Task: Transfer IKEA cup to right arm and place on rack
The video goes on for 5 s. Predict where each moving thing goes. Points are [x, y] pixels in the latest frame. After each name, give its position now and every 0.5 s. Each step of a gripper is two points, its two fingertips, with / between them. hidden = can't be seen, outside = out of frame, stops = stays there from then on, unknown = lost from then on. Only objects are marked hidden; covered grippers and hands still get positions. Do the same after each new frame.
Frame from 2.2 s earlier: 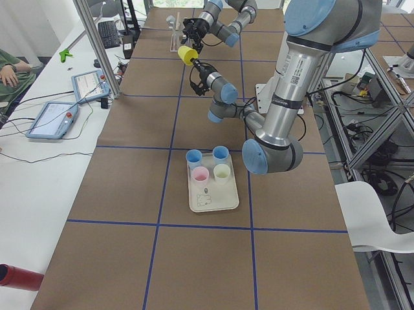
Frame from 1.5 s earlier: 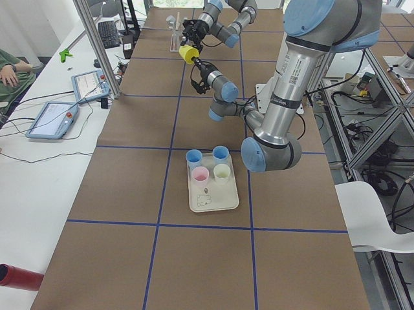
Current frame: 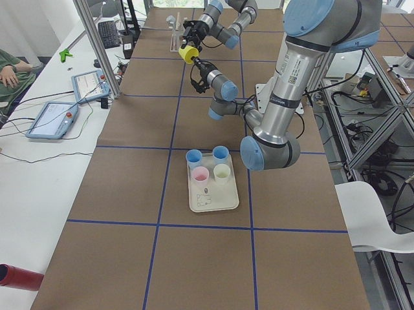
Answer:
bright yellow cup: [189, 54] [182, 50] [176, 46] [169, 41] [163, 31] [159, 22] [159, 14] [160, 10] [163, 14] [166, 15] [170, 17]
robot's left gripper: [193, 58]/[192, 58] [195, 64]/[191, 56] [197, 69]/[191, 56] [193, 75]/[191, 60] [189, 82]/[189, 66] [188, 83]/[188, 65] [190, 84]/[189, 66] stops
robot's right gripper: [182, 49]/[188, 58] [181, 48]/[186, 57] [175, 44]/[179, 53] [166, 38]/[168, 43] [159, 32]/[161, 32] [155, 20]/[159, 17] [156, 8]/[160, 4] [157, 11]/[160, 6] [160, 14]/[163, 10] [165, 17]/[167, 12] [167, 18]/[169, 14]

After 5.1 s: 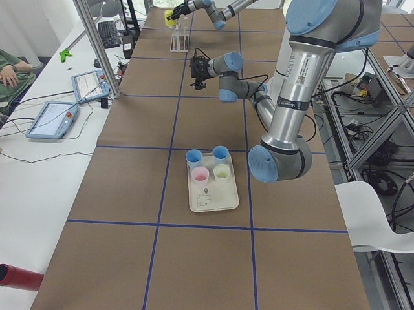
bright yellow cup: [170, 17] [171, 20] [171, 24] [171, 28] stops
robot's left gripper: [191, 85]/[190, 68] [191, 84]/[190, 67] [191, 84]/[190, 67] [191, 84]/[190, 67] [191, 84]/[190, 67] [187, 100]/[186, 82] [185, 129]/[184, 111] [187, 158]/[188, 140] [189, 183]/[192, 165] [188, 190]/[190, 172] [190, 192]/[192, 173]
robot's right gripper: [167, 19]/[169, 14] [168, 20]/[169, 15] [169, 21]/[170, 15] [169, 20]/[171, 13] [165, 10]/[167, 4] [164, 2]/outside [171, 15]/[173, 14] [175, 23]/[177, 25] [177, 25]/[180, 29] stops

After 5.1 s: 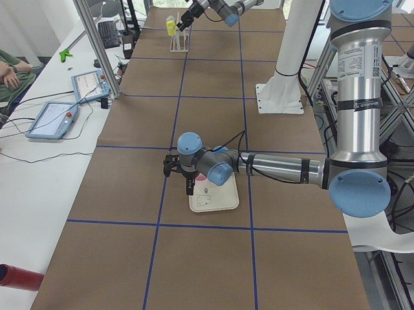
pink cup: [201, 176] [201, 176] [201, 176] [190, 170] [174, 160] [158, 150] [152, 121] [159, 100] [167, 80] [175, 61] [178, 59]
robot's left gripper: [190, 192]/[192, 174] [195, 192]/[197, 174] [197, 189]/[199, 177] [199, 182]/[199, 182] [189, 185]/[189, 185] [162, 161]/[162, 161] [155, 127]/[155, 126] [166, 100]/[165, 100] [170, 82]/[170, 81] [180, 67]/[180, 67] [182, 62]/[182, 62]
robot's right gripper: [178, 27]/[180, 31] [178, 27]/[180, 31] [177, 28]/[180, 31] [177, 28]/[180, 31] [177, 28]/[180, 32] [177, 30]/[180, 33] [178, 32]/[182, 37] [185, 37]/[189, 44] [192, 46]/[197, 55] [191, 46]/[196, 57] [186, 42]/[192, 53]

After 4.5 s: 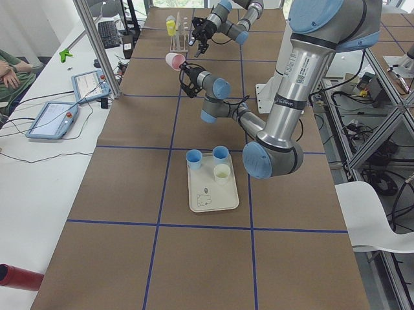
pink cup: [175, 61] [178, 59] [181, 57] [184, 56] [187, 54] [190, 52] [192, 52] [190, 50] [185, 48] [180, 44] [170, 33]
robot's left gripper: [180, 67]/[180, 67] [182, 62]/[182, 62] [185, 61]/[185, 61] [189, 61]/[189, 61] [192, 60]/[192, 60] [196, 56]/[195, 56] [197, 56]/[197, 56] [198, 56]/[197, 54] [203, 58]/[194, 50] [201, 62]/[193, 52] [195, 73]/[189, 61]
robot's right gripper: [191, 46]/[196, 57] [186, 42]/[192, 53] [185, 42]/[191, 54] [185, 43]/[190, 55] [183, 45]/[189, 57] [183, 46]/[188, 57] [183, 46]/[188, 57] [182, 49]/[186, 58] [179, 49]/[183, 57] [168, 39]/[172, 48] [158, 28]/[161, 33]

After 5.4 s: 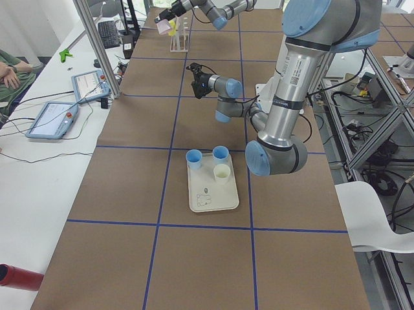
pink cup: [163, 25] [161, 21] [160, 17] [160, 16] [162, 16] [165, 19] [167, 22] [168, 25] [169, 28] [170, 31] [170, 31]
robot's left gripper: [192, 83]/[187, 68] [188, 94]/[186, 77] [188, 103]/[186, 87] [189, 111]/[187, 94] stops
robot's right gripper: [155, 22]/[159, 23] [153, 18]/[157, 15] [152, 16]/[157, 12] [152, 13]/[157, 8] [154, 14]/[159, 8] [157, 18]/[162, 13] [160, 20]/[164, 15] [161, 23]/[165, 17] [162, 26]/[167, 20] stops

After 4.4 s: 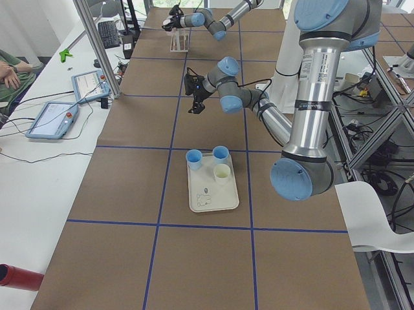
robot's left gripper: [189, 112]/[187, 95] [189, 112]/[187, 95] [190, 111]/[188, 95] [189, 124]/[188, 108] [201, 154]/[202, 137] [212, 180]/[212, 163] [215, 187]/[215, 170] [221, 186]/[220, 169] [225, 187]/[224, 171] [225, 184]/[225, 177] [226, 180]/[226, 180]
robot's right gripper: [163, 27]/[167, 21] [162, 28]/[168, 19] [159, 24]/[165, 15] [160, 18]/[164, 9] [170, 19]/[173, 13] [181, 22]/[185, 21] [187, 25]/[191, 27] [189, 27]/[193, 30] stops

